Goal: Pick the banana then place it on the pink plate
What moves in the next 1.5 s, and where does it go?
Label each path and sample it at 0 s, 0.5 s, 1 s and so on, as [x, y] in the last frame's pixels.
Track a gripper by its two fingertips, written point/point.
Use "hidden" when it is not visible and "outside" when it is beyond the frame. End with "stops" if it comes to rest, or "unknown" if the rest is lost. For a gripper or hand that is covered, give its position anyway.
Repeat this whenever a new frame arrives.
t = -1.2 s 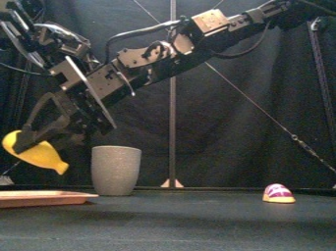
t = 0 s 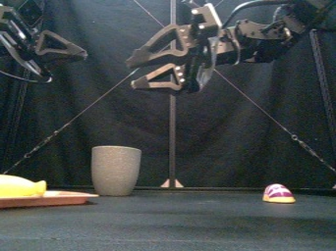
right gripper: [127, 64]/[132, 85] [174, 25]/[172, 48] [181, 15]/[178, 40] [178, 25]/[176, 48]

